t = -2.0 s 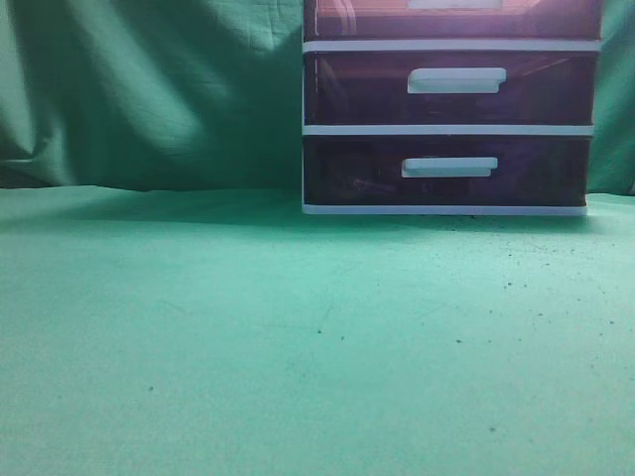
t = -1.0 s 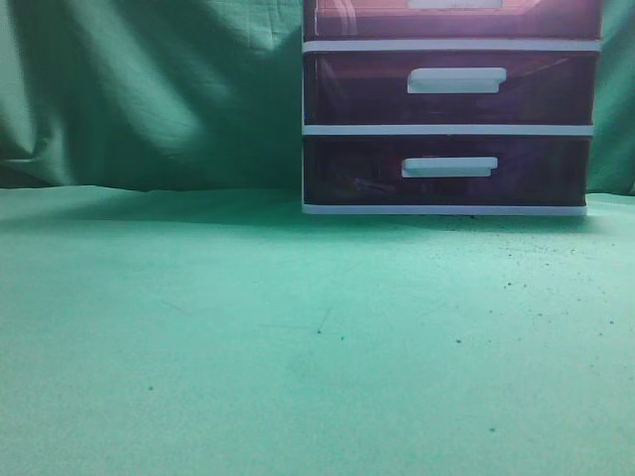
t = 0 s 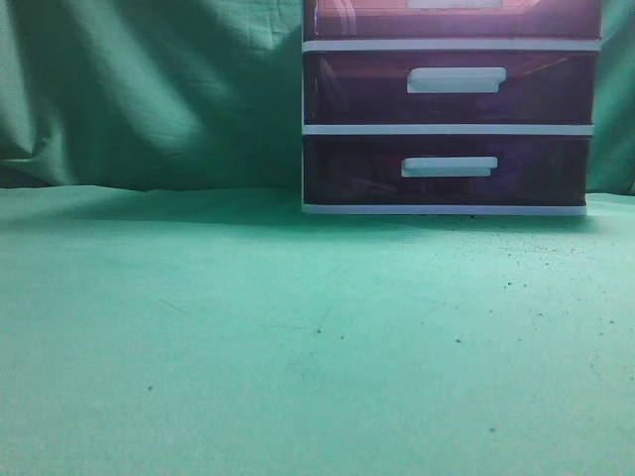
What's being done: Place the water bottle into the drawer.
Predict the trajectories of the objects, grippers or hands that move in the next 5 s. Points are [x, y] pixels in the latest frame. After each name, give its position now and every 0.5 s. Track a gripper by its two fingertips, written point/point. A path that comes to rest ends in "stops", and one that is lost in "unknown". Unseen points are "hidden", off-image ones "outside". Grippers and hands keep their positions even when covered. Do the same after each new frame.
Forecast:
clear plastic water bottle: hidden hidden hidden hidden hidden hidden [125, 1] [91, 4] [56, 8] stops

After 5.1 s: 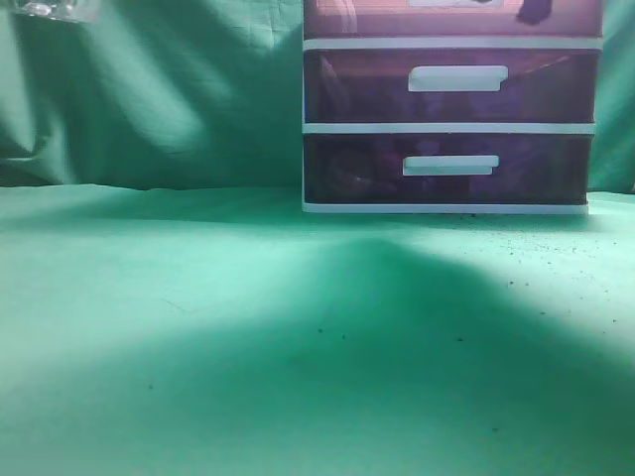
clear plastic water bottle: [53, 10] [47, 12] [43, 13] [41, 14] hidden hidden [337, 4] [338, 5] [339, 6] [346, 7] [365, 8]
translucent purple drawer with white handle: [452, 19] [453, 19] [462, 15] [469, 13] stops
black robot gripper: [530, 22]/[480, 1] [509, 38]/[459, 4] [555, 21]/[521, 1] [606, 10]/[578, 0] [617, 13]/[590, 0] [618, 14]/[590, 0] [615, 14]/[588, 0] stops

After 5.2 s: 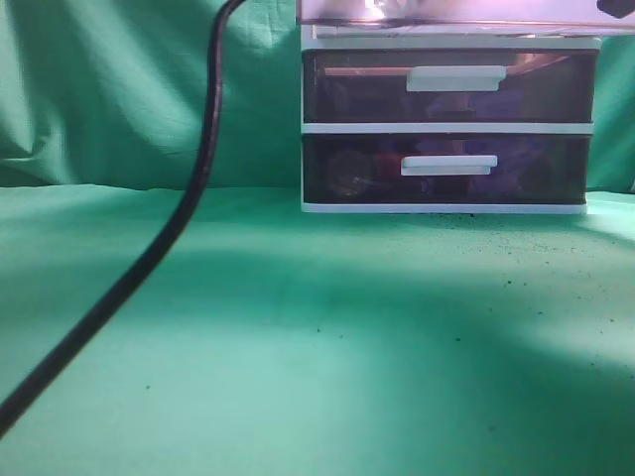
clear plastic water bottle: [372, 8] [464, 11] [462, 7] [430, 12] [422, 17] [421, 18] [420, 20] stops
translucent purple drawer with white handle: [468, 13] [468, 13] [468, 12] [460, 15] [454, 17] stops
black robot gripper: [610, 14]/[583, 0] [611, 15]/[584, 0] outside [517, 15]/[481, 0] [519, 27]/[481, 0] outside outside outside outside outside outside

